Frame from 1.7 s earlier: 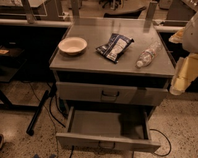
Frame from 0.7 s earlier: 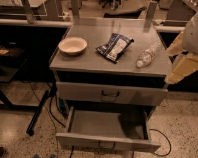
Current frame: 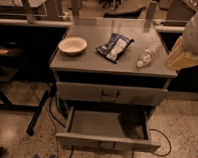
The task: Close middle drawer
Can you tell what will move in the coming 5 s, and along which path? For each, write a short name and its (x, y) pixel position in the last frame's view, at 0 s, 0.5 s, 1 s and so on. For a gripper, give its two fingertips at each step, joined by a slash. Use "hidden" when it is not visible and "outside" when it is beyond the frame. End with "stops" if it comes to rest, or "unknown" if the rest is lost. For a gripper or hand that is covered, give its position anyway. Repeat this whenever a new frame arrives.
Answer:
robot gripper with yellow fingers: (165, 64)/(166, 66) (165, 65)/(166, 67) (162, 81)/(163, 84) (157, 107)/(158, 110) (154, 120)/(156, 123) (151, 132)/(153, 135) (148, 148)/(150, 151) (147, 156)/(148, 157) (144, 157)/(145, 157) (141, 157)/(142, 157) (141, 157)/(142, 157)

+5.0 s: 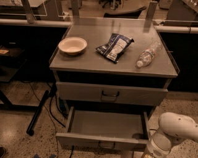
robot gripper with yellow fingers: (141, 157)/(142, 157) (140, 156)/(141, 157) (139, 154)/(141, 156) (139, 151)/(140, 154) (137, 146)/(139, 149) (137, 143)/(138, 145) (138, 147)/(139, 150) (137, 150)/(138, 153) (135, 148)/(136, 150) (134, 146)/(135, 148) (134, 146)/(135, 148)

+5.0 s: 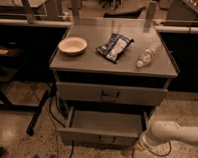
grey middle drawer with handle: (108, 126) (108, 125) (108, 123) (108, 121) (108, 120) (108, 120) (108, 120) (108, 120) (108, 119) (108, 117) (108, 113)
robot gripper with yellow fingers: (134, 146)/(135, 148) (136, 142)/(133, 152) (137, 139)/(132, 155) (139, 137)/(132, 156) (137, 141)/(133, 152) (134, 142)/(135, 144) (132, 132)/(133, 135) (131, 128)/(132, 130) (131, 128)/(132, 130) (133, 126)/(131, 133) (136, 119)/(128, 142)

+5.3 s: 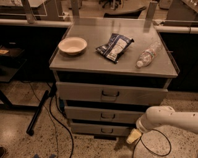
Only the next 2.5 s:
robot gripper with yellow fingers: (136, 119)/(128, 142) (134, 121)/(129, 137) (132, 127)/(131, 130) (132, 124)/(133, 126) stops

